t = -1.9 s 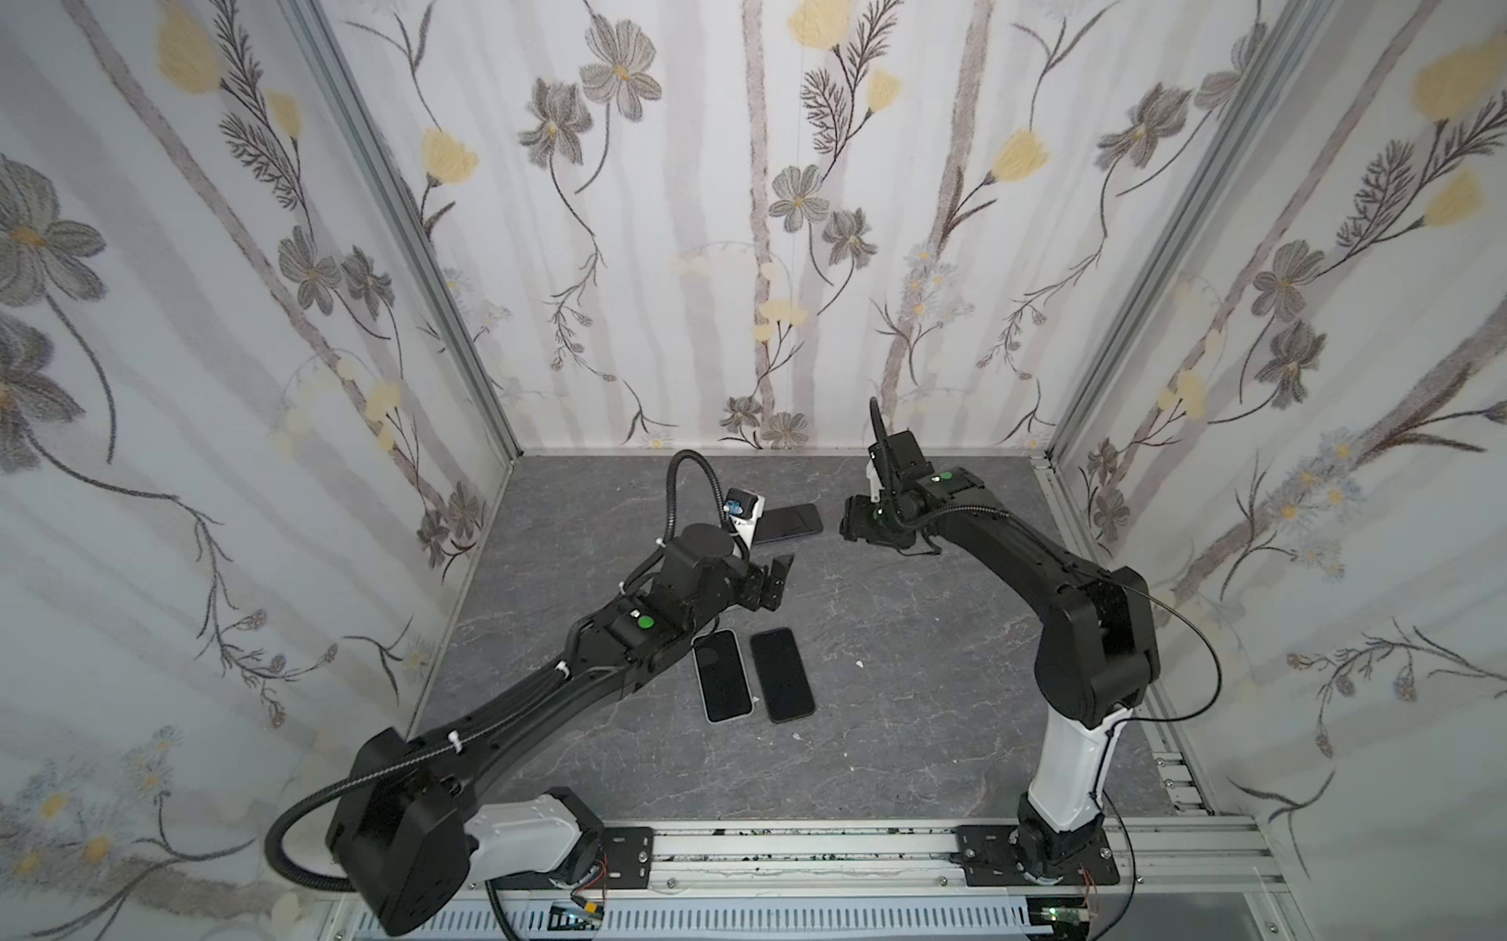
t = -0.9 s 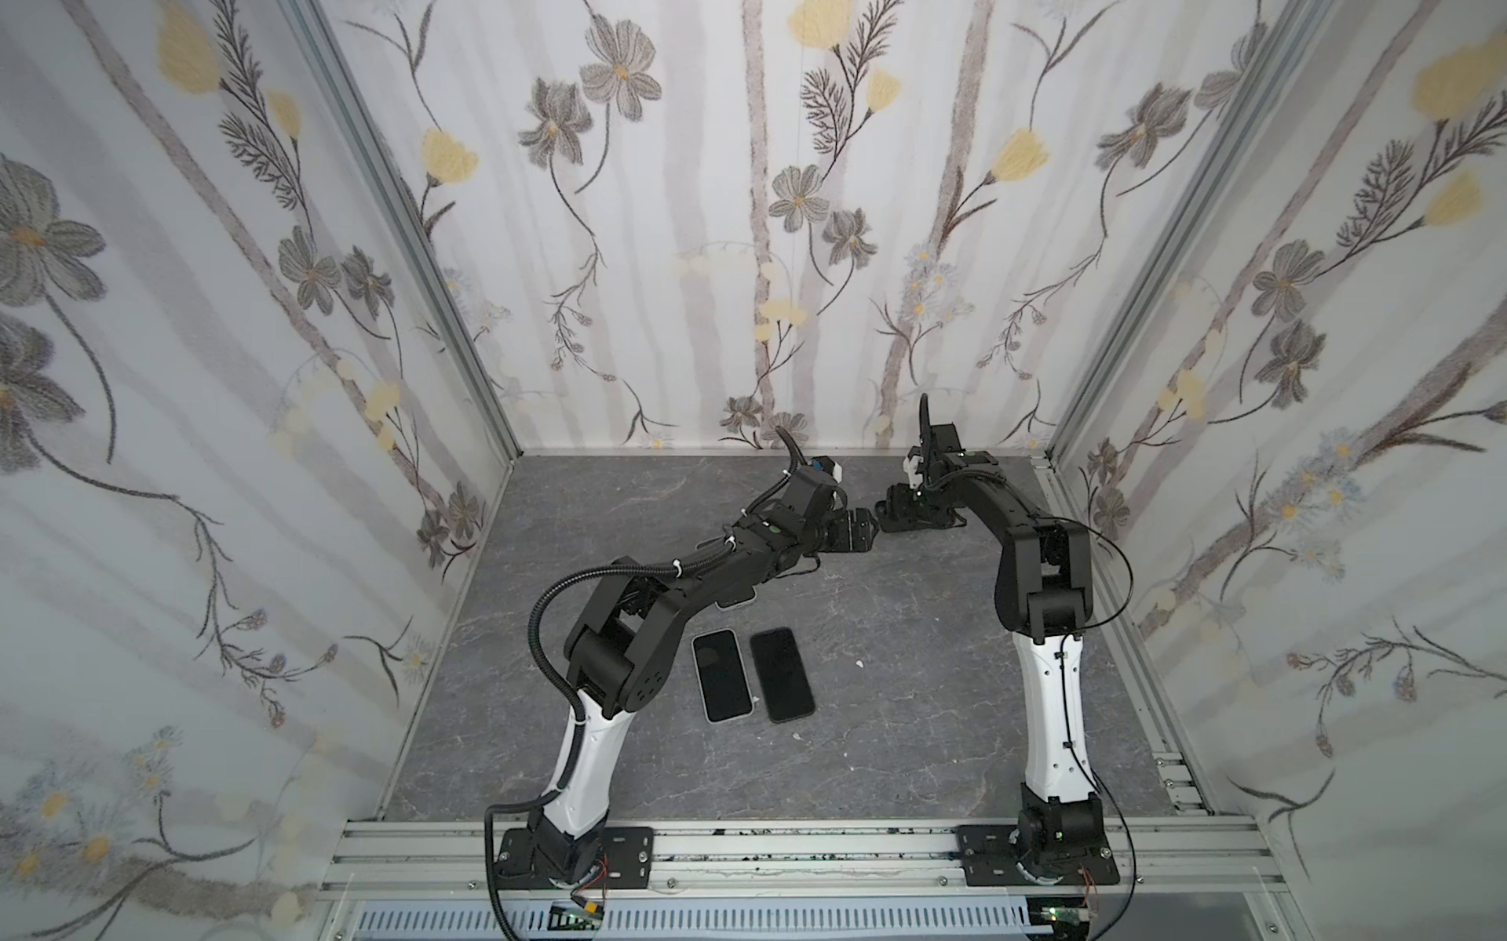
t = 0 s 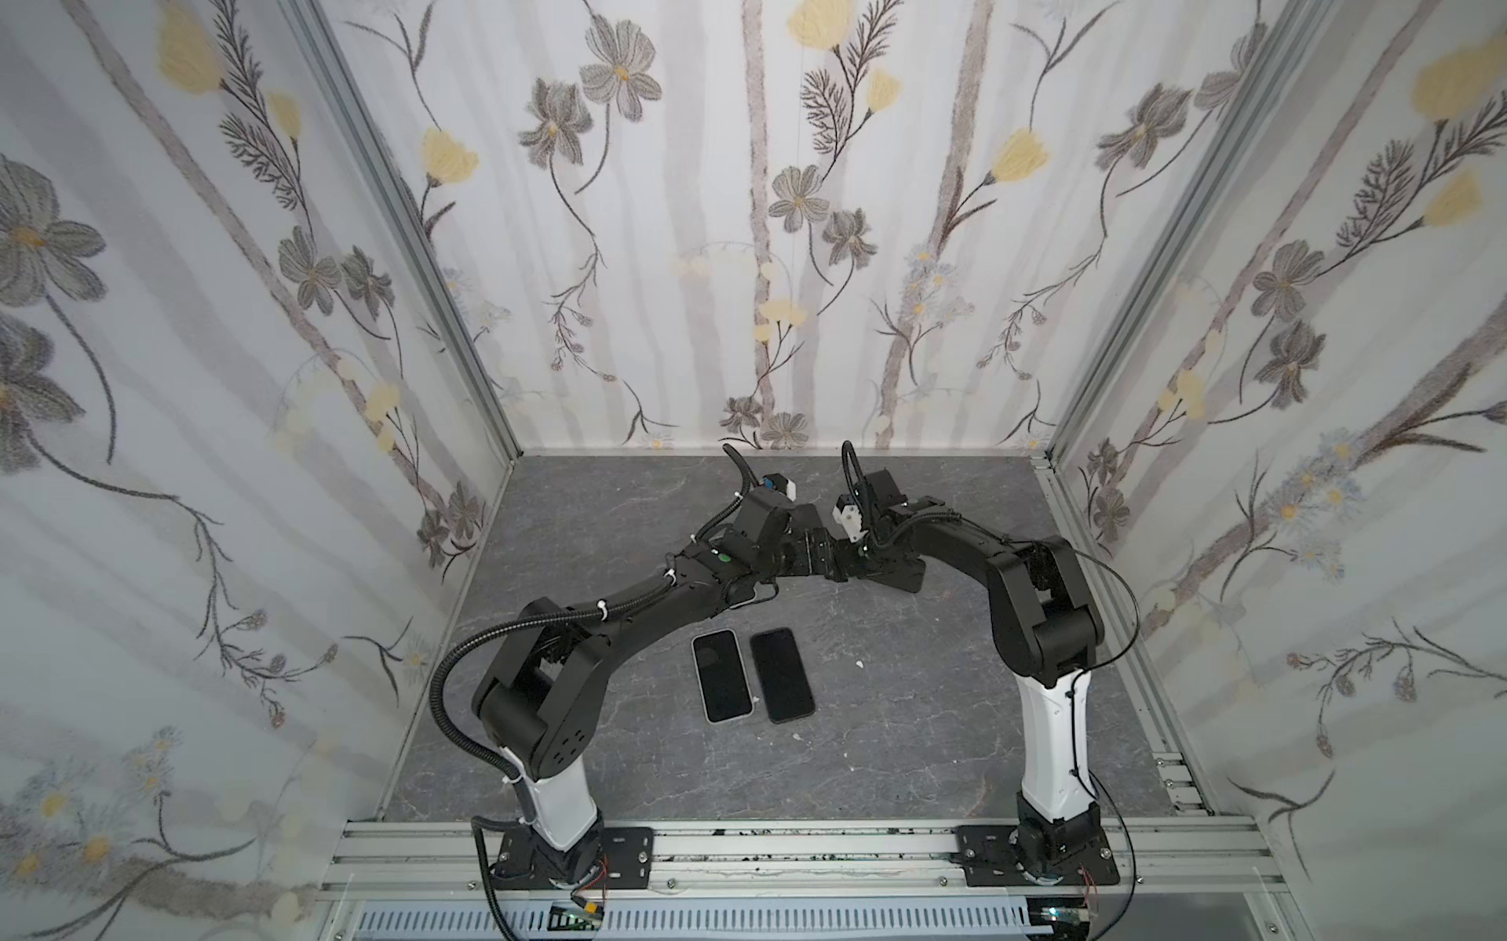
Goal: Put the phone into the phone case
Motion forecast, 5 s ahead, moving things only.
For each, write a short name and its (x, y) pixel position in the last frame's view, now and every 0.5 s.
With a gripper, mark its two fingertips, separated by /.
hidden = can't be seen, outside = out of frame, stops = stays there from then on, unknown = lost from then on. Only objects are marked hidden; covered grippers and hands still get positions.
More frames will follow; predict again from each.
black phone case: (883, 565) (877, 631) (882, 644) (874, 639) (864, 634) stops
robot's left gripper: (787, 546)/(833, 543) (758, 564)/(807, 560) (754, 566)/(802, 561) (752, 568)/(800, 564) (749, 566)/(797, 562) (705, 526)/(753, 519) (734, 482)/(774, 506) (756, 494)/(782, 525) (767, 508)/(791, 540) stops
robot's right gripper: (827, 578)/(856, 575) (812, 637)/(840, 630) (818, 633)/(844, 627) (800, 630)/(825, 627) (795, 615)/(819, 609) (796, 504)/(818, 476) (824, 495)/(848, 484) (830, 512)/(855, 504) stops

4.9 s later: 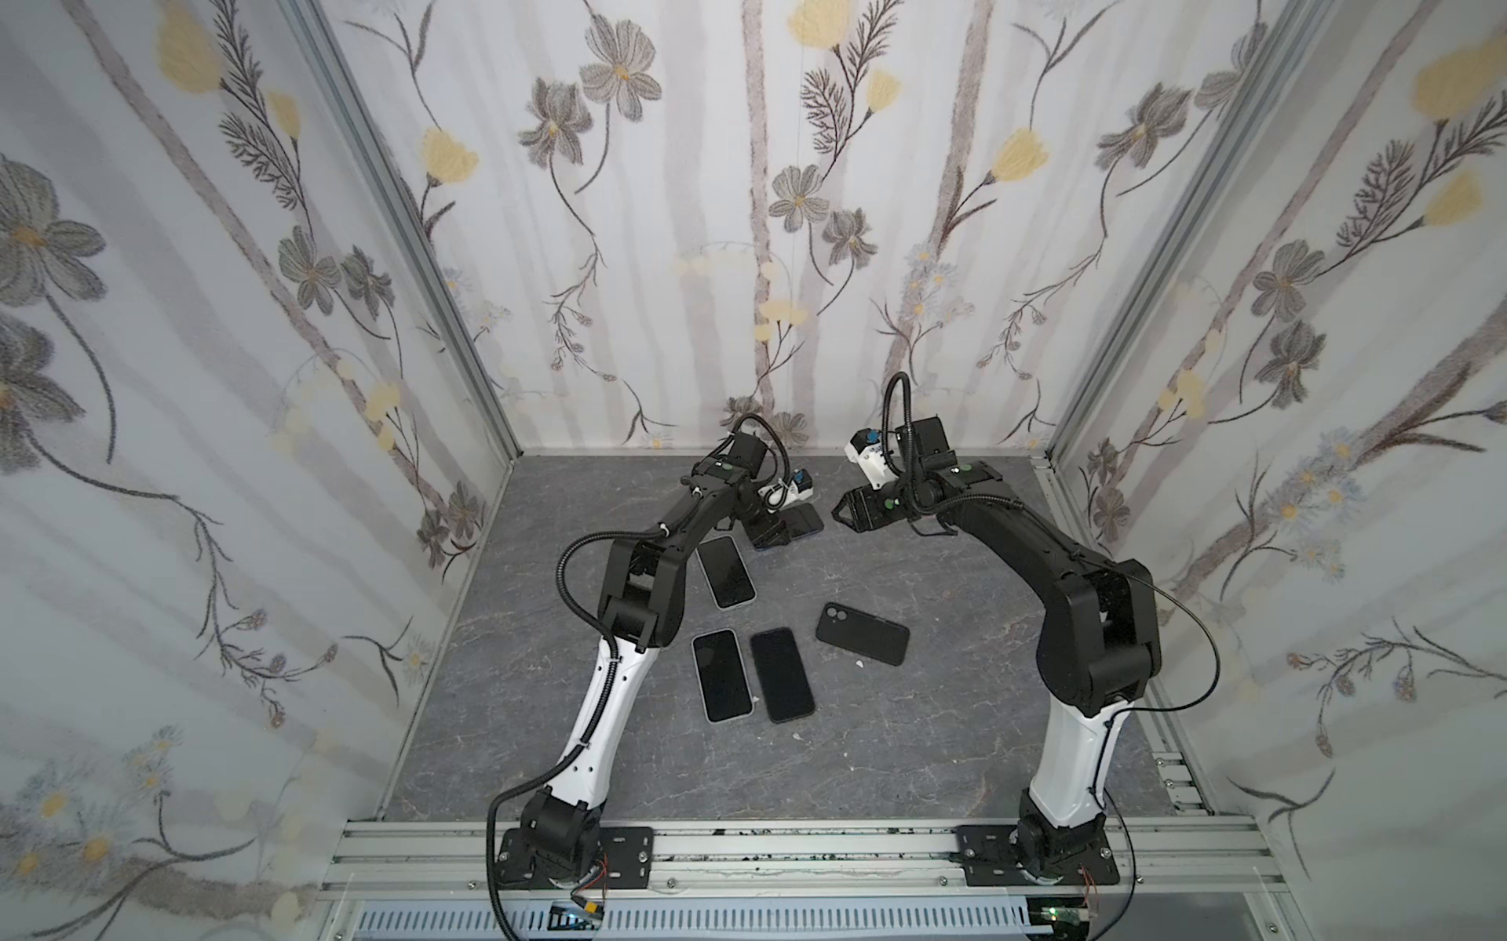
black smartphone: (787, 525) (779, 534) (781, 521) (790, 503) (827, 512) (858, 550) (864, 584) (866, 595) (891, 569) (929, 588) (936, 618)
robot's left gripper: (773, 518)/(786, 542) (768, 524)/(781, 548) (767, 515)/(781, 539) (775, 487)/(788, 514) (821, 492)/(831, 526) (856, 525)/(862, 565) (860, 559)/(864, 603) (867, 563)/(869, 610) (852, 539)/(862, 607) (805, 518)/(842, 551) (811, 586)/(830, 592)
robot's right gripper: (835, 514)/(861, 505) (838, 512)/(864, 502) (843, 506)/(870, 497) (872, 485)/(900, 482) (884, 500)/(907, 504) (898, 540)/(913, 545) (902, 578)/(907, 581) (903, 582)/(904, 583) (915, 570)/(916, 571) (962, 569)/(964, 570) (942, 629)/(944, 630)

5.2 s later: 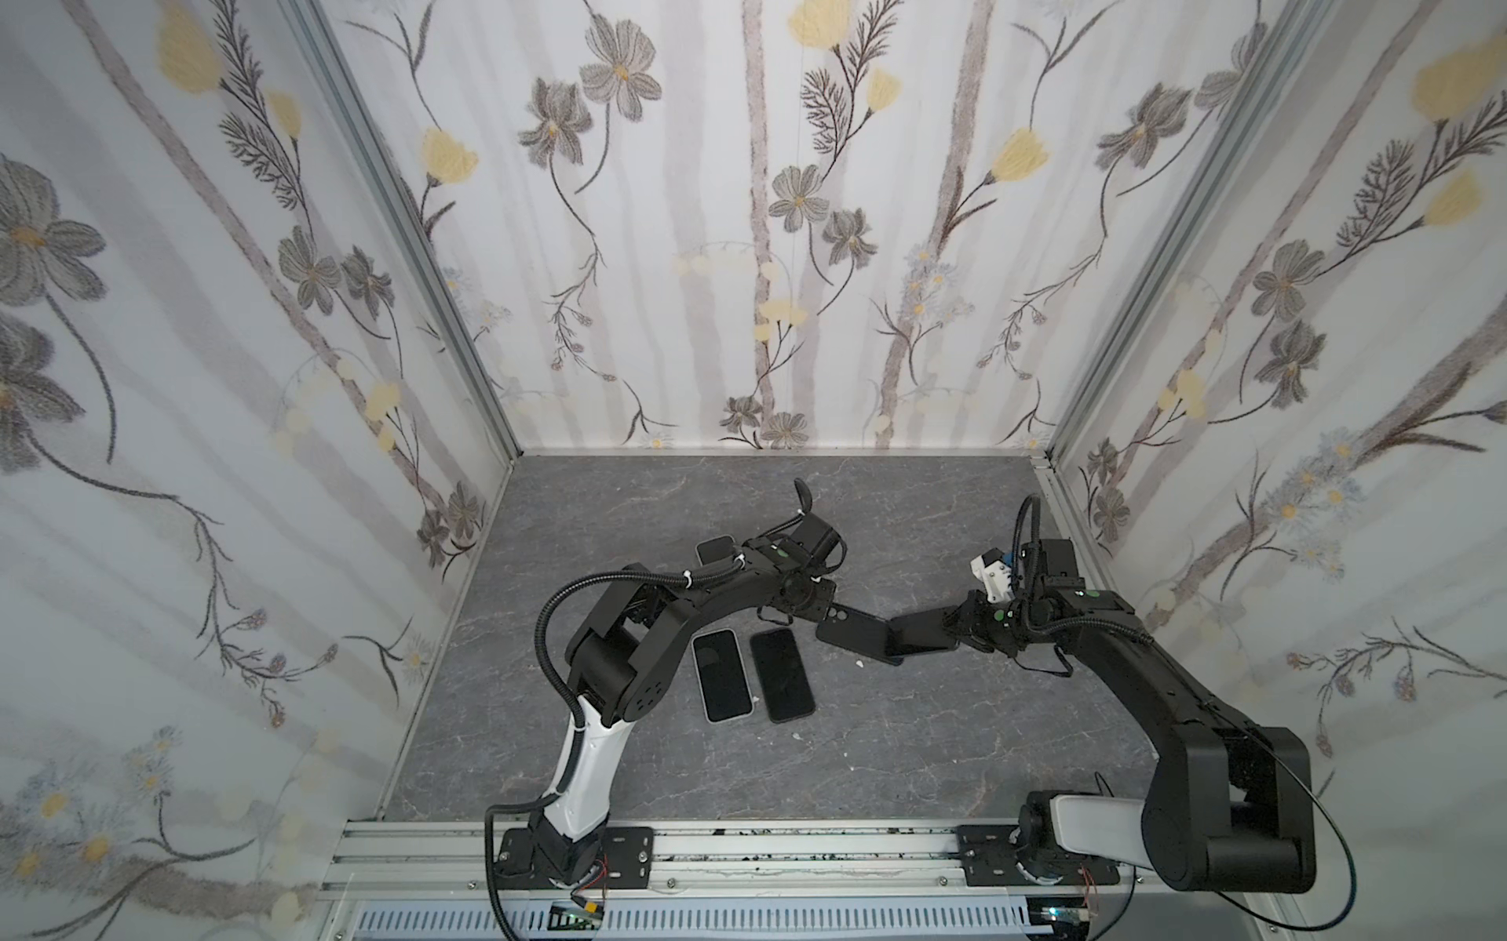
black smartphone: (930, 628) (932, 616) (918, 615) (895, 615) (884, 624) (878, 628) stops
robot's left gripper: (805, 603)/(824, 608) (816, 627)/(834, 633) (822, 620)/(839, 625) (827, 620)/(843, 623) (826, 627)/(843, 630) (830, 628)/(846, 628) (826, 631)/(842, 632) stops
robot's right gripper: (940, 627)/(942, 628) (941, 609)/(944, 610) (932, 609)/(934, 610) (911, 609)/(913, 610) (900, 621)/(902, 622) (893, 629)/(894, 631) (894, 633)/(895, 634) (899, 629)/(906, 635) (907, 611)/(922, 619) (927, 612)/(937, 618) (919, 639)/(927, 643)

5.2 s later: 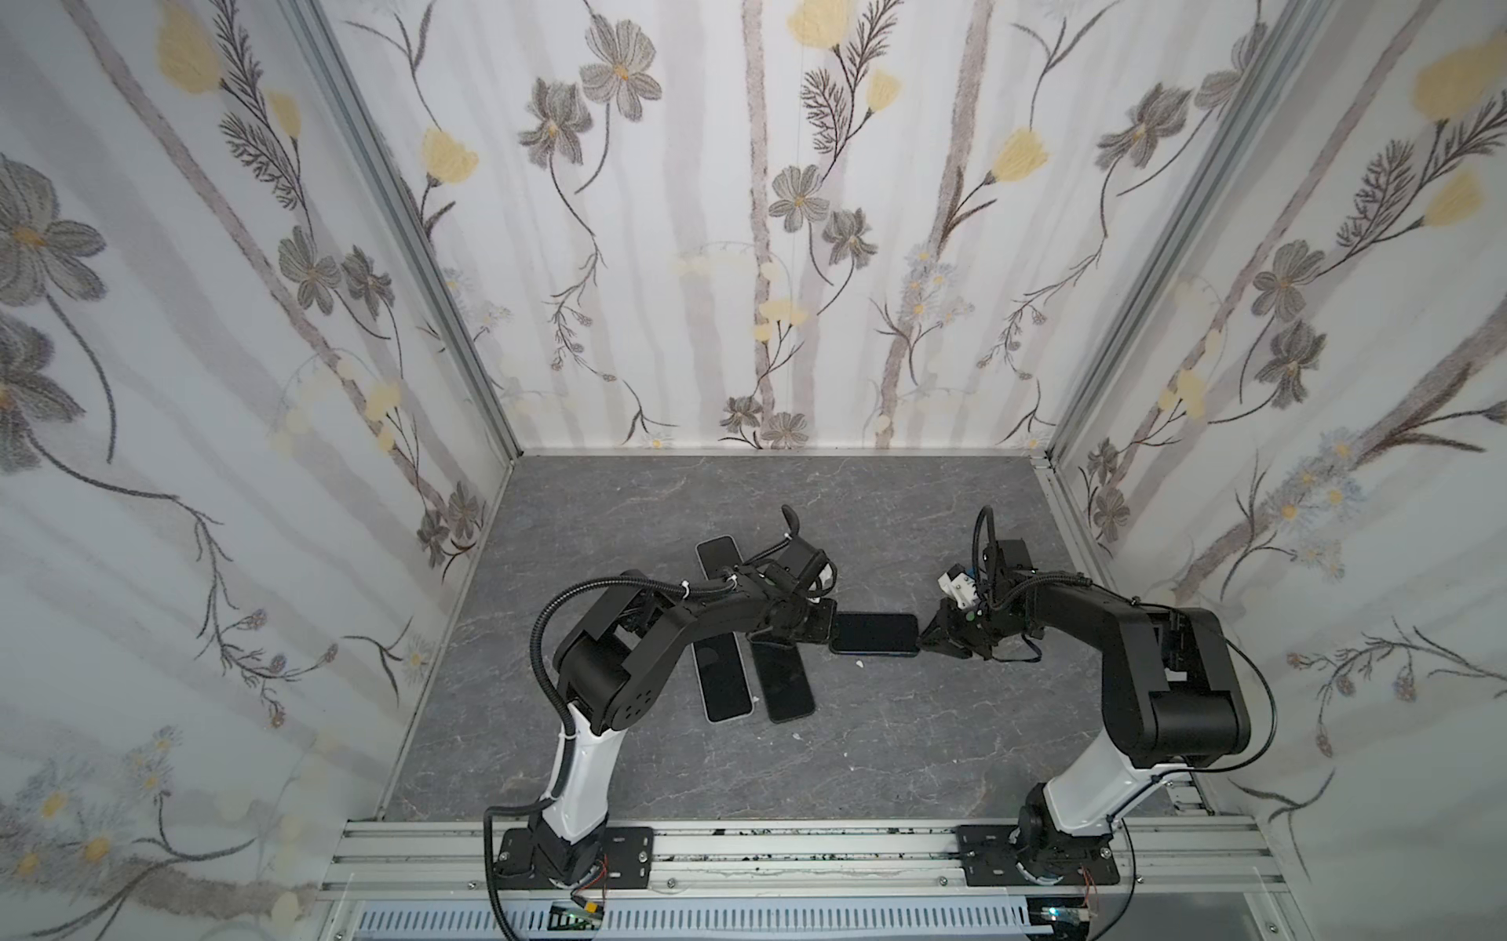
robot's right gripper: (917, 643)/(921, 646) (911, 651)/(916, 653) (919, 644)/(927, 647) (920, 649)/(925, 650) (919, 643)/(925, 645) (915, 649)/(919, 650) (915, 654)/(919, 655) (914, 654)/(921, 655) (915, 595)/(926, 597) (908, 608)/(913, 609) (906, 616)/(913, 618)

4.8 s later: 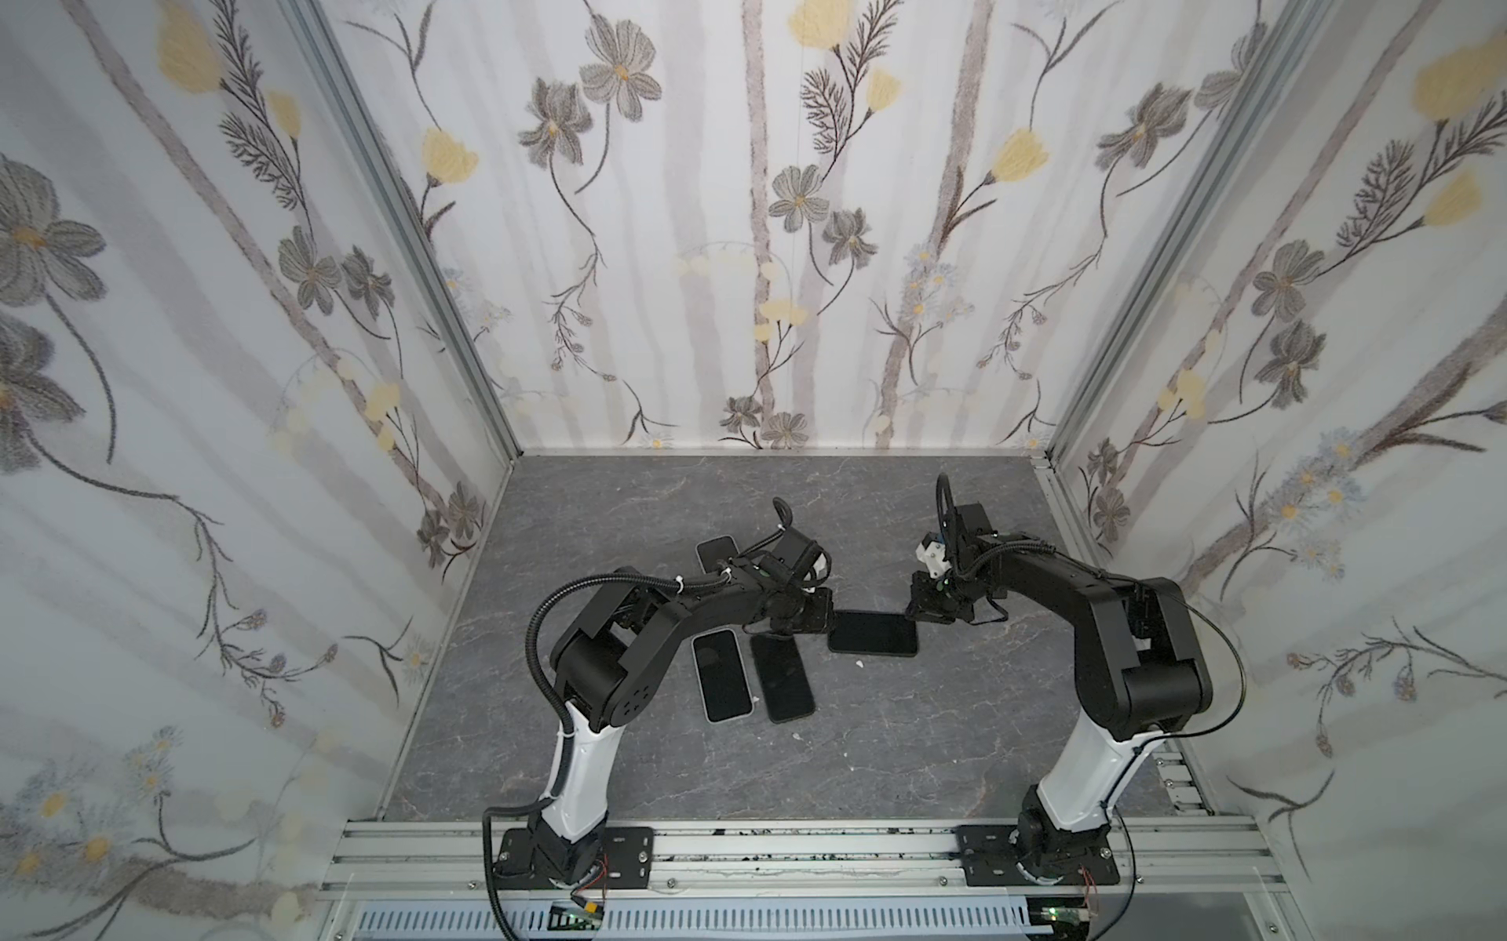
robot's left gripper: (822, 622)/(836, 622) (820, 626)/(833, 625) (822, 625)/(834, 625) (823, 624)/(835, 624) (824, 624)/(836, 624) (826, 559)/(841, 560) (754, 554)/(781, 564) (703, 586)/(747, 628) (707, 617)/(745, 670) (718, 627)/(753, 682) (720, 627)/(754, 683)
robot's right gripper: (907, 615)/(913, 617) (909, 616)/(916, 617) (915, 618)/(921, 619) (913, 626)/(918, 627) (910, 627)/(915, 627) (884, 569)/(902, 565) (869, 626)/(891, 577) (883, 644)/(892, 587) (884, 651)/(890, 596) (879, 656)/(886, 608) (870, 654)/(879, 611)

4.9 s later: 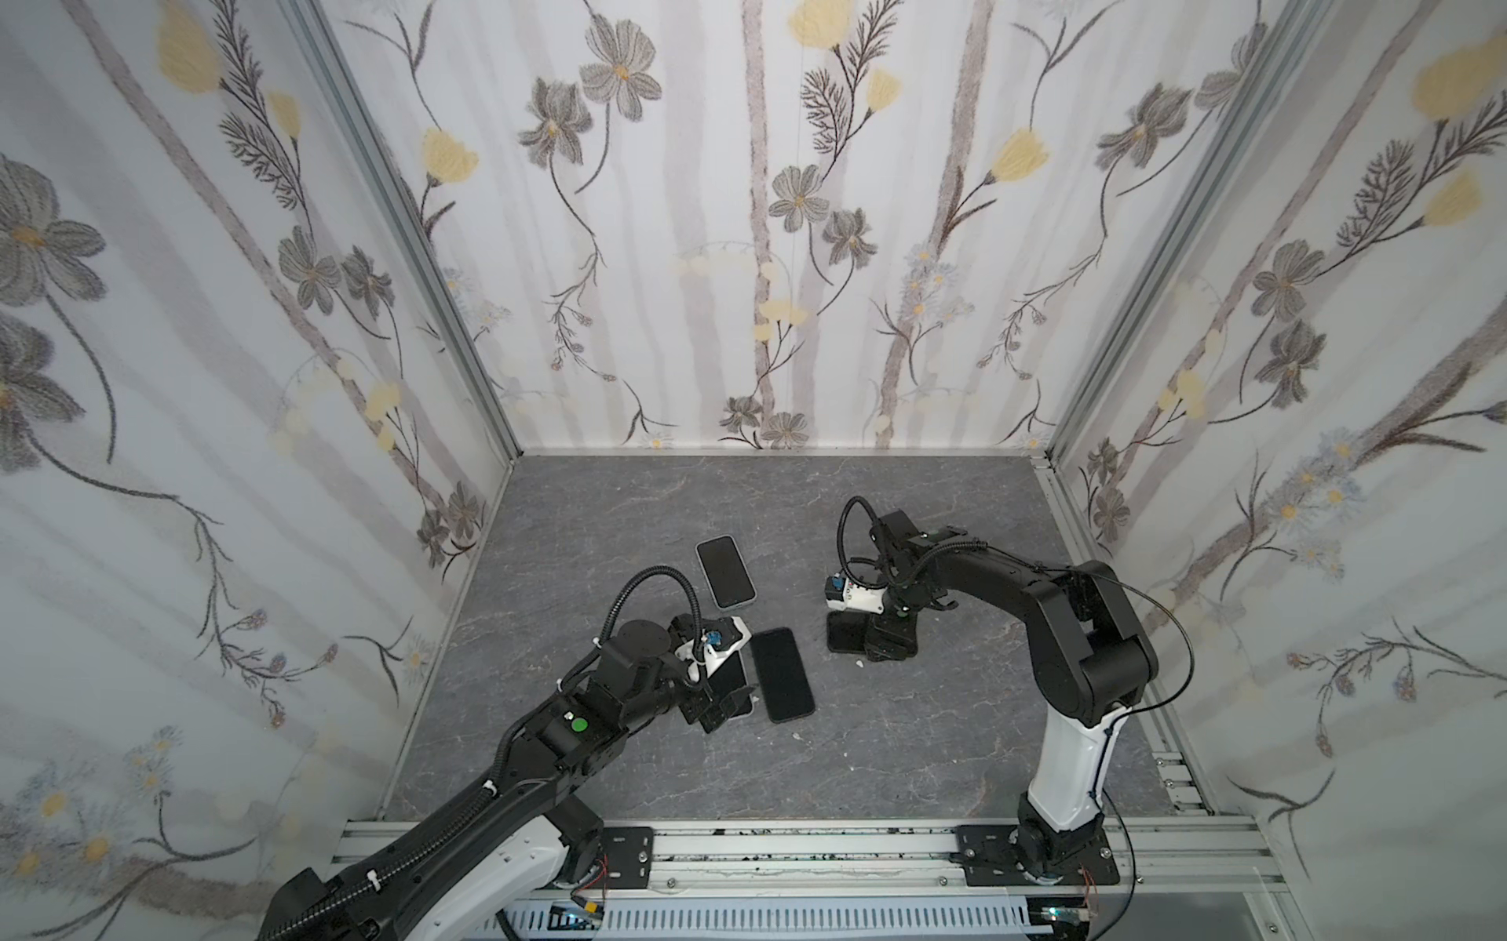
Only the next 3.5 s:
black phone case: (871, 633) (863, 612) (854, 586) (846, 575) stops
black smartphone: (871, 633) (863, 612) (854, 586) (846, 575) stops
robot's left gripper: (720, 627)/(754, 683) (720, 625)/(755, 681) (713, 610)/(753, 667) (703, 601)/(748, 656) (587, 553)/(653, 549) (521, 618)/(579, 589) (542, 591)/(599, 573) (552, 579)/(609, 563)
robot's right gripper: (872, 658)/(881, 612) (859, 632)/(874, 601) (831, 582)/(868, 575) (821, 560)/(862, 561) (869, 504)/(920, 512) (963, 573)/(1020, 579) (973, 578)/(1030, 582) (978, 569)/(1035, 575)

